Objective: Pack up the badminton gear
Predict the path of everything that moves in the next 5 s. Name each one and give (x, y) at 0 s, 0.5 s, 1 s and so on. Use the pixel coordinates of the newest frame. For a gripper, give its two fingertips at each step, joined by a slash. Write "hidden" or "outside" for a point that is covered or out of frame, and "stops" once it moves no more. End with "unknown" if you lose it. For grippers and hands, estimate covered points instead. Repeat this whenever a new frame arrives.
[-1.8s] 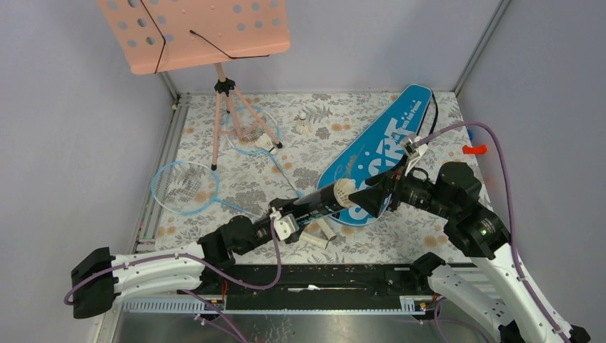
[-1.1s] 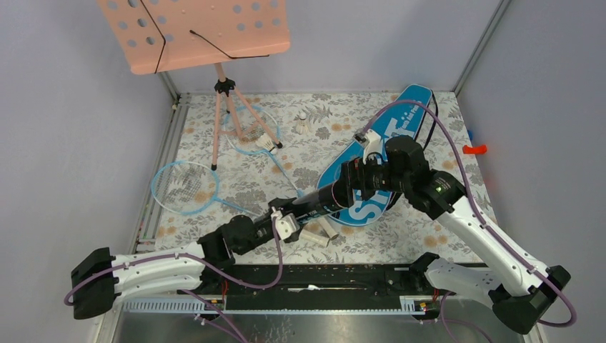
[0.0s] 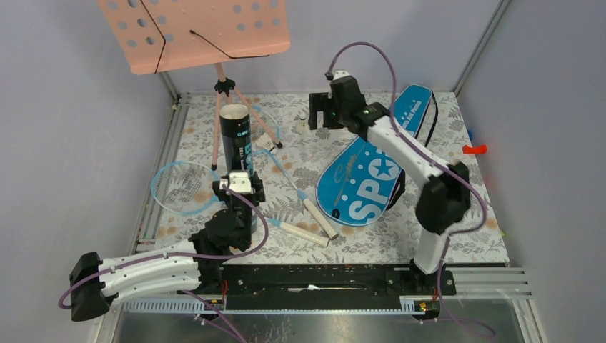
black shuttlecock tube: (241, 167) (237, 167) (236, 167) (238, 168) (243, 169) (248, 170) (254, 172) (258, 172) (259, 172) (260, 172) (287, 191)
white shuttlecock: (303, 124) (303, 124) (303, 124) (310, 133) (328, 158) (346, 183) (349, 188) (348, 190) (347, 192) (345, 190) (357, 194)
robot's left gripper: (232, 172)/(255, 171) (231, 172)/(253, 171) (230, 173)/(252, 171) (229, 173)/(252, 171) (230, 174)/(252, 173) (241, 176)/(263, 178) (248, 177)/(270, 181) (250, 178)/(271, 182) (251, 178)/(272, 183) (250, 178)/(271, 182) (275, 183)/(292, 196)
robot's right gripper: (310, 123)/(335, 121) (289, 111)/(310, 112) (297, 106)/(312, 113) (299, 115)/(310, 120) (308, 123)/(314, 126) (340, 165)/(347, 166) (353, 185)/(367, 184) (353, 185)/(378, 184) (352, 198)/(369, 178) (351, 185)/(351, 185) (363, 178)/(363, 178)

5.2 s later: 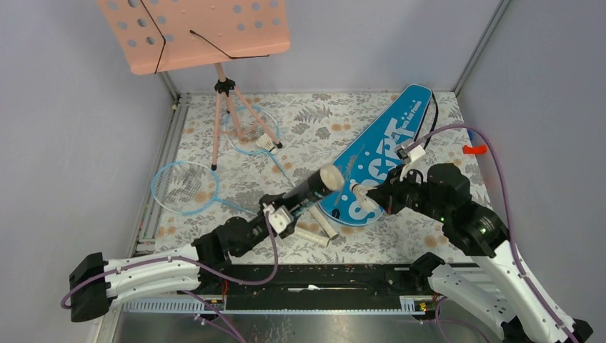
black shuttlecock tube: (298, 199) (301, 217) (303, 220) (310, 216) (310, 213) (309, 212) (308, 209) (280, 171) (225, 165) (225, 171) (261, 179)
white shuttlecock: (363, 196) (366, 213) (356, 213) hidden (354, 204) (349, 205) hidden hidden hidden hidden hidden
robot's left gripper: (287, 194)/(300, 211) (296, 205)/(304, 225) (299, 207)/(306, 228) (301, 205)/(309, 225) (303, 204)/(311, 225) (303, 204)/(311, 225) (301, 201)/(311, 221) (274, 173)/(293, 184) (219, 172)/(242, 168) (223, 176)/(245, 175) (270, 182)/(287, 195)
robot's right gripper: (366, 190)/(366, 190) (367, 209)/(367, 209) (360, 208)/(360, 208) (343, 211)/(351, 205) (354, 201)/(374, 185) (342, 204)/(361, 188) (326, 197)/(343, 182) (347, 160)/(368, 135) (291, 148)/(314, 139) (274, 172)/(289, 162) (284, 191)/(279, 166)

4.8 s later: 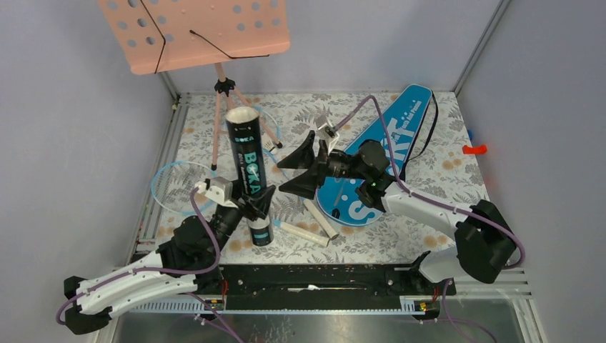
black shuttlecock tube: (252, 175) (282, 188) (307, 188) (348, 179) (378, 175) (382, 176) (382, 177) (385, 180) (387, 183) (381, 184) (370, 185)
white shuttlecock: (266, 143) (266, 143) (266, 143) (266, 143) (266, 143) (266, 143) (266, 143) (267, 145) (269, 149) (273, 148) (281, 141)
robot's left gripper: (255, 176)/(274, 185) (291, 190)/(304, 207) (297, 192)/(311, 217) (269, 174)/(293, 189) (253, 147)/(278, 148) (257, 134)/(277, 133) (258, 130)/(278, 128) (265, 139)/(284, 138) (267, 156)/(282, 154) (274, 155)/(274, 155) (276, 138)/(277, 138)
robot's right gripper: (279, 186)/(277, 165) (281, 204)/(275, 175) (278, 206)/(276, 185) (325, 172)/(342, 158) (362, 166)/(384, 158) (363, 168)/(385, 158) (360, 171)/(381, 160) (363, 176)/(383, 164) (363, 179)/(383, 166) (362, 179)/(381, 167) (352, 187)/(366, 168)

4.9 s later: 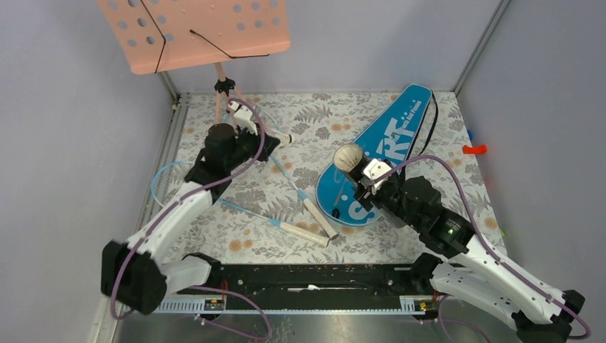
black shuttlecock tube: (370, 185) (364, 185) (359, 186) (358, 187) (356, 187) (356, 187) (356, 188) (352, 183) (336, 170) (328, 168) (318, 167)
white shuttlecock: (280, 138) (286, 164) (289, 178) (291, 177) (300, 178) (309, 181) (313, 183) hidden hidden hidden hidden
robot's left gripper: (278, 139)/(278, 139) (285, 182)/(285, 182) (286, 186)/(286, 187) (281, 180)/(281, 180) (297, 181)/(297, 182) (318, 188)/(318, 188) (327, 189)/(327, 192) (279, 155)/(297, 187) (280, 166)/(300, 190) (317, 170)/(332, 194) (324, 174)/(334, 189)
robot's right gripper: (352, 186)/(368, 168) (352, 191)/(359, 169) (352, 193)/(358, 171) (350, 195)/(355, 173) (344, 196)/(348, 174) (339, 198)/(343, 176) (337, 202)/(340, 179) (336, 195)/(341, 173) (313, 171)/(327, 154) (303, 165)/(315, 151) (306, 170)/(323, 155)

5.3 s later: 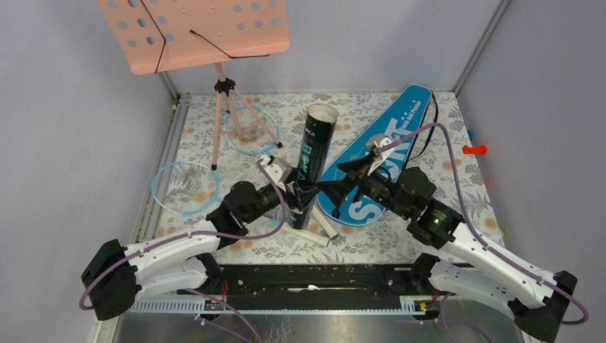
black shuttlecock tube: (312, 166) (269, 145) (268, 145) (274, 162) (276, 169) (290, 183) (303, 193) (311, 192) (312, 199) (312, 208) (312, 208)
clear tube lid: (387, 229) (387, 229) (387, 229) (387, 229) (384, 229) (378, 227) (376, 195) (366, 181) (358, 177) (351, 175) (347, 176)
robot's left gripper: (309, 171)/(321, 185) (268, 150)/(286, 158) (265, 150)/(283, 158) (275, 164)/(290, 178) (277, 172)/(290, 187) (288, 184)/(297, 202) (300, 193)/(305, 213) (308, 195)/(311, 214) (304, 211)/(307, 230) stops
robot's right gripper: (318, 182)/(337, 165) (387, 174)/(416, 178) (392, 203)/(416, 211) (380, 235)/(391, 238) (382, 232)/(382, 232) (379, 229)/(379, 229) (375, 197)/(375, 197) (367, 181)/(367, 181) (367, 189)/(367, 189) (353, 180)/(353, 180) (349, 181)/(349, 181)

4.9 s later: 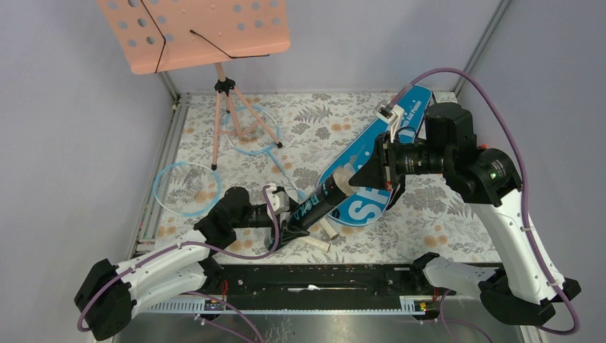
black shuttlecock tube: (312, 208) (312, 208) (311, 209) (310, 209) (310, 210) (310, 210) (310, 211) (306, 212) (295, 187) (299, 185) (309, 187)
clear tube lid: (347, 175) (345, 178) (343, 181) (339, 182) (339, 183) (338, 184) (337, 187) (332, 188) (310, 138) (309, 127) (316, 125)
robot's left gripper: (307, 212)/(310, 231) (308, 213)/(310, 232) (307, 213)/(309, 233) (307, 213)/(309, 233) (308, 213)/(309, 233) (307, 214)/(309, 234) (308, 215)/(309, 235) (304, 216)/(305, 236) (291, 191)/(301, 207) (300, 192)/(308, 207) (312, 198)/(316, 213)
robot's right gripper: (349, 181)/(349, 181) (344, 187)/(344, 187) (342, 188)/(342, 188) (337, 190)/(341, 186) (334, 188)/(340, 181) (327, 188)/(333, 181) (321, 193)/(327, 184) (330, 194)/(340, 180) (353, 174)/(372, 154) (304, 195)/(316, 174) (291, 193)/(294, 177)

